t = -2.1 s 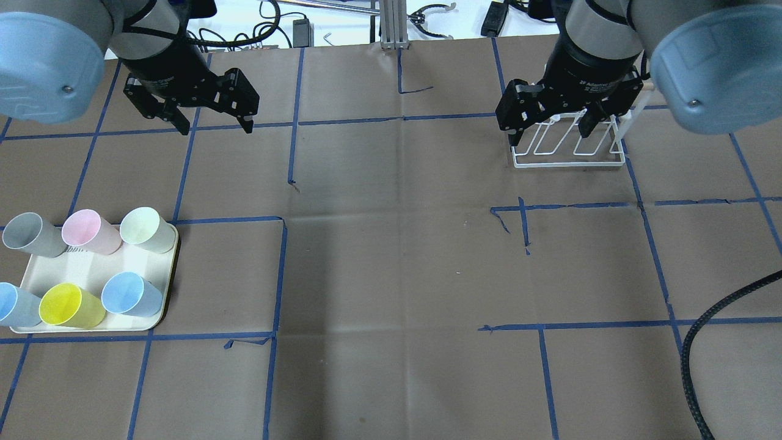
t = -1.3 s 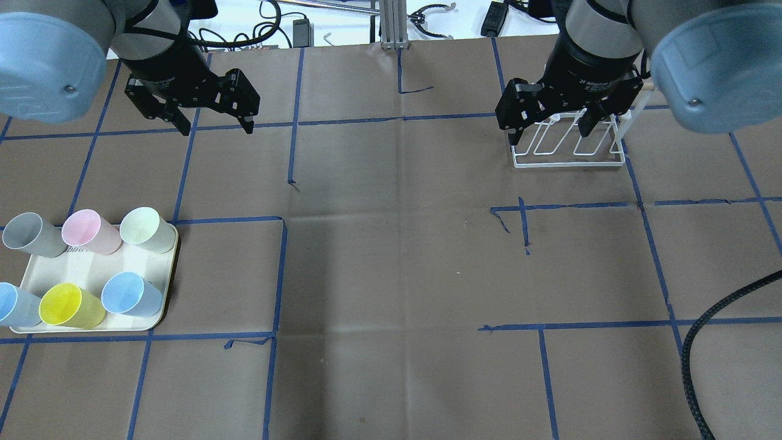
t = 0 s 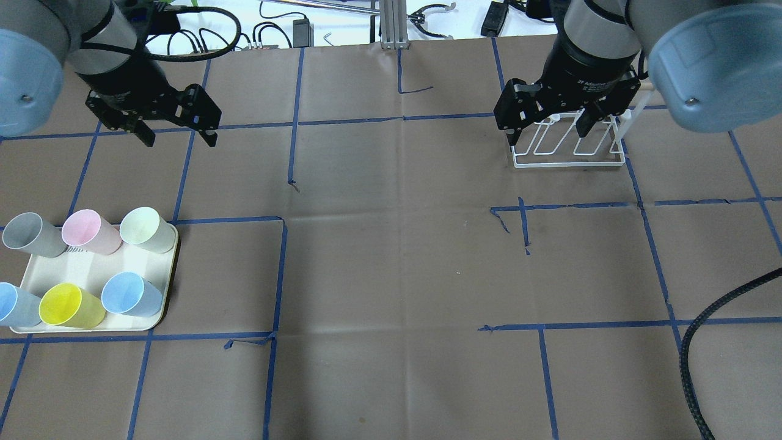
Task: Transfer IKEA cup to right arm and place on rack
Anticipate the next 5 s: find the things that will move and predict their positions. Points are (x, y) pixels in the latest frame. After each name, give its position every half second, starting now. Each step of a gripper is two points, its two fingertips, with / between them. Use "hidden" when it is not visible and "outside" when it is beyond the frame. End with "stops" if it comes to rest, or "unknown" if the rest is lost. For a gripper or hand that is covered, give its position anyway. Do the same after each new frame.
white cup: (148, 230) (148, 230) (148, 230) (148, 230) (148, 230) (148, 230) (140, 224) (131, 219) (121, 212) (90, 184) (143, 117)
robot's left gripper: (151, 144)/(208, 144) (87, 177)/(142, 175) (91, 201)/(142, 200) (109, 227)/(156, 227) (121, 232)/(166, 232) (128, 232)/(171, 232) (136, 232)/(169, 232) (152, 230)/(154, 230) (135, 209)/(136, 209) (98, 171)/(100, 171) (136, 122)/(137, 122)
robot's right gripper: (512, 141)/(575, 134) (512, 141)/(575, 134) (512, 141)/(575, 134) (512, 141)/(575, 134) (511, 140)/(574, 133) (511, 140)/(574, 133) (511, 139)/(574, 133) (511, 139)/(574, 133) (511, 139)/(574, 133) (509, 132)/(572, 125) (461, 88)/(520, 102)

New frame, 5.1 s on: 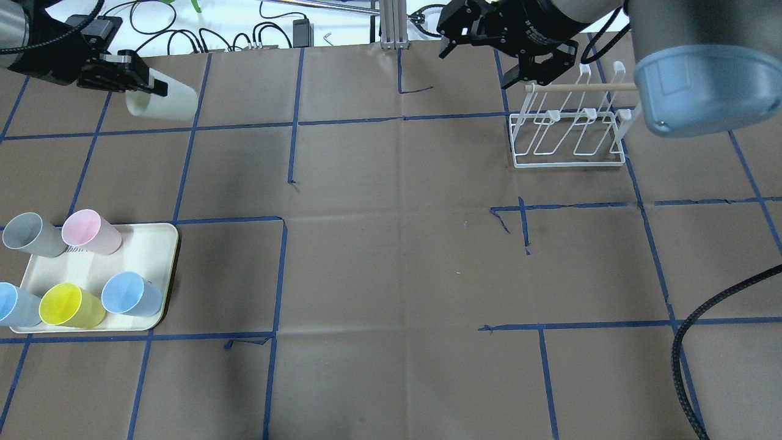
white cup: (161, 97) (202, 71) (287, 67) (329, 85) (367, 99) (387, 112) stops
robot's left gripper: (156, 100)/(157, 99) (232, 61)/(233, 61) (285, 76)/(286, 77) (342, 105)/(343, 106) (372, 125)/(373, 126) (385, 132)/(386, 133) stops
robot's right gripper: (449, 65)/(506, 89) (426, 37)/(466, 86) (427, 73)/(444, 127) (442, 102)/(453, 153) (448, 107)/(451, 160) (438, 96)/(442, 149) (415, 98)/(421, 150) (403, 91)/(411, 142) (400, 82)/(408, 133) (395, 82)/(404, 133) (391, 87)/(398, 127)

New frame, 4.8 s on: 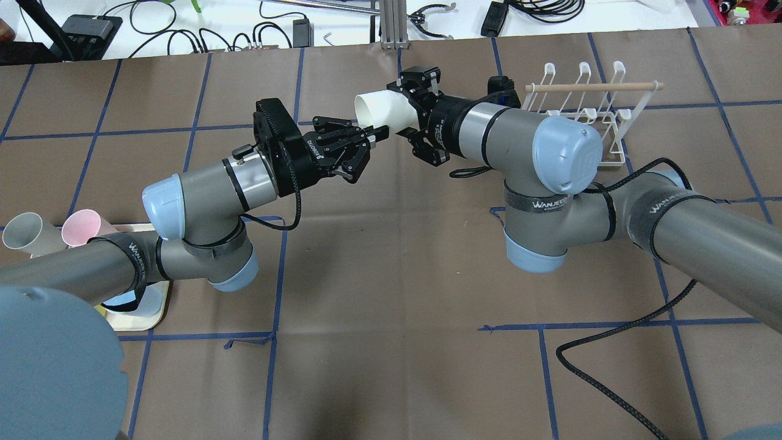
white cup: (386, 110) (385, 110) (384, 111) (387, 110) (391, 109) (455, 82) (498, 68) (526, 54) (541, 45) (556, 35) (553, 49)
robot's left gripper: (386, 129)/(387, 130) (384, 125)/(386, 128) (370, 114)/(391, 137) (343, 101)/(373, 133) (284, 85)/(315, 110) (248, 61)/(283, 71) (246, 50)/(288, 53) (229, 85)/(278, 91) (205, 126)/(259, 131) (189, 147)/(246, 148) (132, 206)/(192, 202)
robot's right gripper: (393, 84)/(401, 131) (389, 87)/(395, 124) (389, 86)/(395, 123) (389, 86)/(395, 123) (400, 81)/(407, 117) (457, 55)/(468, 87) (500, 39)/(525, 57) (535, 17)/(569, 19) (540, 10)/(573, 6) (543, 15)/(575, 11) (539, 38)/(570, 35)

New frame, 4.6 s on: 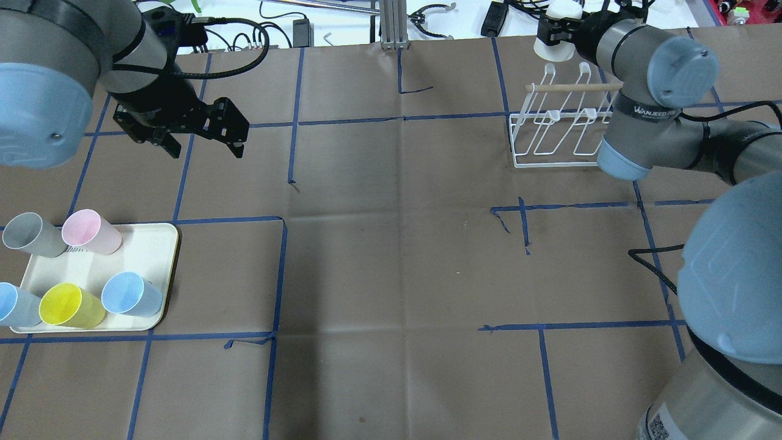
white cup: (557, 34) (553, 51) (549, 68) (545, 84) (545, 84) (545, 84) (545, 84) hidden hidden hidden hidden
light blue cup: (131, 295) (131, 295) (131, 295) (131, 295) (131, 295) (131, 295) (131, 295) (131, 295) (115, 282) (98, 269) (117, 206)
robot's left gripper: (185, 150)/(242, 151) (126, 215)/(186, 211) (84, 290)/(143, 285) (70, 287)/(126, 286) (86, 281)/(136, 280) (107, 285)/(153, 285) (112, 300)/(158, 300) (119, 305)/(155, 305) (138, 306)/(139, 306) (116, 275)/(117, 275) (70, 222)/(71, 222)
robot's right gripper: (543, 17)/(575, 13) (538, 40)/(570, 37) (532, 47)/(573, 44) (532, 40)/(575, 36) (528, 12)/(575, 7) outside/(531, 10) outside/(478, 32) outside/(449, 44) (428, 5)/(440, 57) stops

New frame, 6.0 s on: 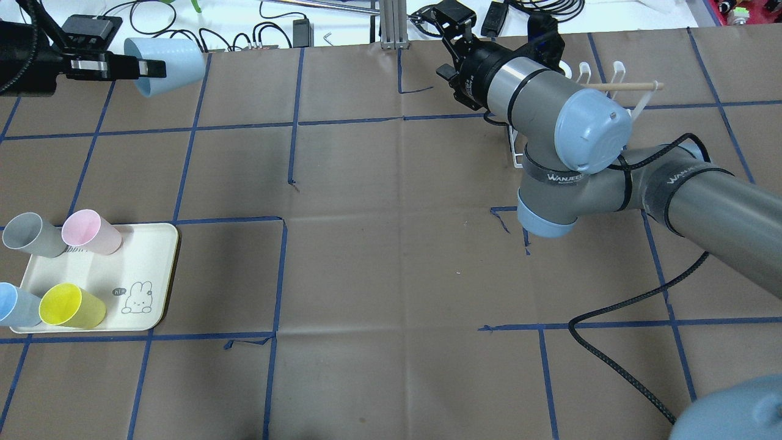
light blue cup: (165, 65) (229, 48) (291, 49) (319, 60) (332, 71) (343, 80) (352, 83) stops
robot's left gripper: (160, 74)/(161, 74) (222, 58)/(223, 59) (285, 64)/(286, 65) (328, 84)/(329, 85) (337, 99)/(338, 100) (341, 101)/(342, 102) (350, 104)/(351, 105) stops
robot's right gripper: (428, 15)/(440, 66) (427, 18)/(438, 69) (419, 21)/(428, 74) (418, 21)/(426, 75) (418, 26)/(426, 79) (407, 46)/(414, 97) (387, 51)/(392, 104) (381, 54)/(386, 106) (368, 52)/(374, 104) (364, 48)/(371, 100) (358, 46)/(365, 98)

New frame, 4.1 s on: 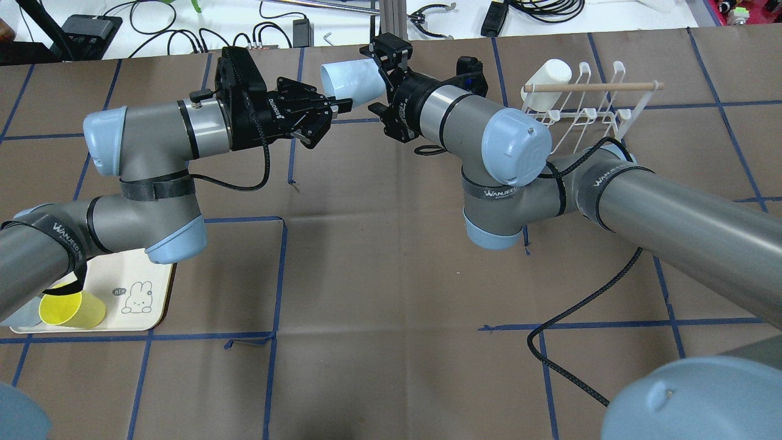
light blue cup: (353, 83) (352, 82) (352, 82) (351, 81) (351, 81) (351, 81) (372, 71) (421, 50) (474, 40) (570, 32) (613, 33)
robot's left gripper: (350, 103)/(351, 104) (350, 103)/(351, 104) (350, 102)/(351, 103) (350, 102)/(350, 103) (347, 98)/(353, 106) (341, 90)/(355, 110) (287, 66)/(314, 102) (219, 55)/(255, 83) (195, 34)/(240, 49) (191, 77)/(243, 78) (175, 127)/(234, 124)
robot's right gripper: (366, 51)/(373, 103) (363, 46)/(369, 99) (358, 46)/(365, 98) (356, 55)/(361, 92) (355, 55)/(361, 91) (355, 55)/(361, 91) (369, 46)/(374, 82) (418, 20)/(427, 54) (468, 8)/(489, 28) (556, 4)/(589, 7) (614, 10)/(650, 7)

